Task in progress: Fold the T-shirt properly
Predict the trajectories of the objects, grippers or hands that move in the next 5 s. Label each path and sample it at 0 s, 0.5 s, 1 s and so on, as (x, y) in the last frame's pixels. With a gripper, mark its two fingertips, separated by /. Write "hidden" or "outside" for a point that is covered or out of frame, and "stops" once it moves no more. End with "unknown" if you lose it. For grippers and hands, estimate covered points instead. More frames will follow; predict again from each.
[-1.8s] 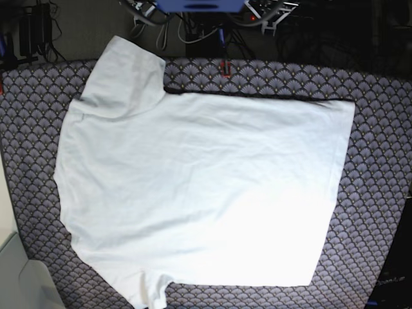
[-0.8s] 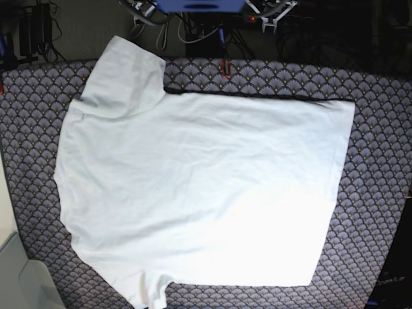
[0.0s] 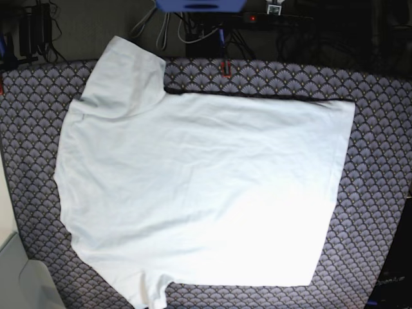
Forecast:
robot's left gripper: outside (280, 11)/(279, 11) (291, 42)/(291, 42) (306, 47)/(284, 40) (320, 55)/(296, 49) (324, 56)/(300, 50) (325, 57)/(300, 51) (326, 62)/(301, 55) (327, 66)/(302, 60) (350, 85)/(327, 85) (372, 108)/(353, 114)
robot's right gripper: outside outside (88, 23)/(85, 24) (88, 58)/(71, 61) (119, 76)/(102, 79) (98, 82)/(83, 85) (98, 77)/(84, 78) (115, 69)/(102, 70) (118, 64)/(108, 65) (115, 56)/(114, 56) (115, 56)/(114, 56)

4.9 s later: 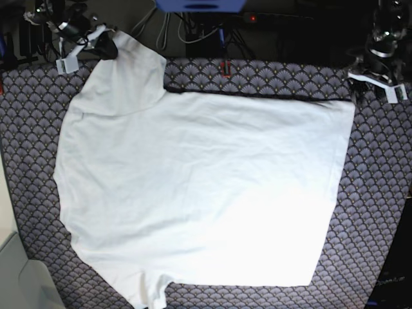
white T-shirt: (195, 180) (195, 180) (195, 180) (195, 180) (196, 179) (199, 173) (200, 169) (198, 176) (197, 184) (196, 190) (196, 190)
robot's left gripper: (373, 100)/(353, 105) (361, 115)/(343, 122) (357, 107)/(339, 114) (341, 112)/(329, 116) (335, 111)/(333, 111) (345, 96)/(344, 96) (348, 90)/(346, 90) (361, 105)/(360, 106) (358, 139)/(357, 140) (361, 151)/(359, 152) (354, 157)/(353, 157)
robot's right gripper: (115, 56)/(114, 56) (114, 56)/(113, 56) (114, 57)/(113, 57) (114, 57)/(113, 57) (108, 62)/(107, 62) (91, 68)/(90, 68) (72, 67)/(71, 68) (58, 89)/(57, 89) (54, 120)/(53, 120) (65, 149)/(64, 150) (63, 152)/(62, 153)

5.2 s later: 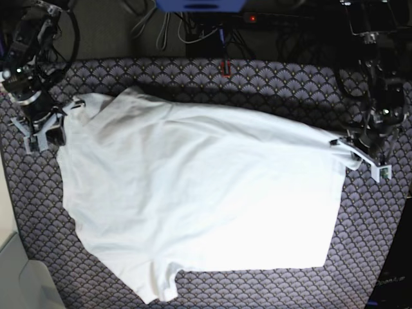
white T-shirt: (196, 189) (196, 189) (196, 189) (196, 189) (197, 191) (197, 197) stops
robot's left gripper: (354, 157)/(353, 157) (352, 156)/(350, 156) (352, 155)/(350, 155) (352, 153)/(350, 153) (352, 154)/(351, 154) (352, 166)/(350, 166) (352, 173)/(351, 173) (359, 171)/(345, 174) (369, 146)/(347, 151) (361, 136)/(339, 141) (349, 144)/(328, 150)
robot's right gripper: (65, 144)/(63, 145) (96, 123)/(85, 127) (98, 124)/(82, 130) (95, 127)/(89, 129) (89, 148)/(88, 148) (84, 181)/(83, 181) (96, 197)/(95, 197) (107, 194)/(102, 197) (91, 168)/(81, 173) (87, 139)/(67, 146) (84, 139)/(65, 146)

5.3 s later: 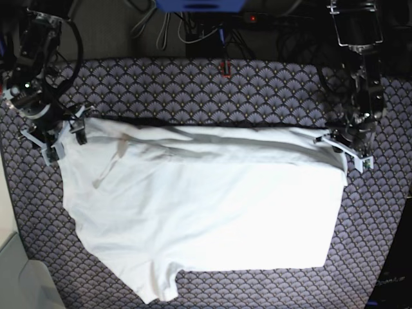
white T-shirt: (199, 198) (199, 198) (198, 198) (200, 196) (202, 194) (204, 186) (205, 178) (205, 167) (205, 159) stops
robot's left gripper: (340, 147)/(335, 149) (338, 148)/(336, 148) (338, 148)/(336, 148) (339, 144)/(336, 145) (354, 154)/(352, 155) (355, 131)/(353, 132) (355, 124)/(353, 124) (354, 109)/(352, 109) (354, 100)/(351, 101) (358, 97)/(347, 99) (366, 88)/(342, 92)
robot's right gripper: (85, 140)/(65, 147) (83, 123)/(65, 130) (86, 117)/(69, 123) (72, 130)/(69, 130) (54, 139)/(51, 140) (49, 143)/(46, 144) (54, 131)/(51, 133) (65, 93)/(62, 94) (71, 79)/(68, 80) (71, 79)/(66, 81) (69, 68)/(54, 74)

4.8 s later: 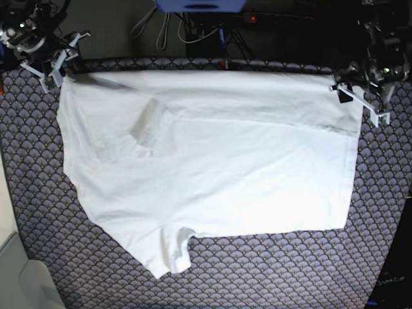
robot's left gripper: (365, 91)/(340, 95) (371, 101)/(345, 104) (394, 157)/(370, 168) (368, 194)/(344, 201) (369, 198)/(346, 205) (361, 202)/(338, 207) (361, 200)/(338, 207) (351, 210)/(328, 214) (347, 205)/(324, 209) (353, 199)/(331, 208) (343, 202)/(336, 205)
robot's right gripper: (82, 65)/(66, 73) (54, 77)/(38, 82) (61, 151)/(45, 158) (78, 187)/(60, 193) (90, 196)/(73, 200) (102, 191)/(86, 195) (98, 193)/(96, 194) stops

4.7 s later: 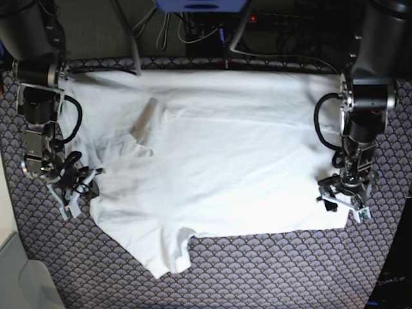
white T-shirt: (205, 156) (205, 156) (205, 156) (205, 153) (205, 150) (205, 146) (204, 139) (204, 131) (203, 126) (203, 123) (203, 121)
robot's left gripper: (351, 199)/(330, 207) (339, 203)/(337, 204) (335, 203)/(334, 204) (337, 199)/(335, 200) (340, 197)/(338, 198) (332, 207)/(330, 207) (350, 185)/(348, 186) (355, 171)/(353, 172) (357, 156)/(355, 156) (356, 149)/(354, 150) (358, 149)/(356, 150)
robot's right gripper: (98, 193)/(96, 193) (98, 193)/(96, 193) (95, 198)/(93, 199) (82, 195)/(80, 195) (81, 192)/(79, 193) (81, 183)/(79, 184) (83, 169)/(80, 171) (72, 153)/(70, 154) (76, 134)/(73, 135) (75, 126)/(73, 127) (73, 115)/(71, 116)

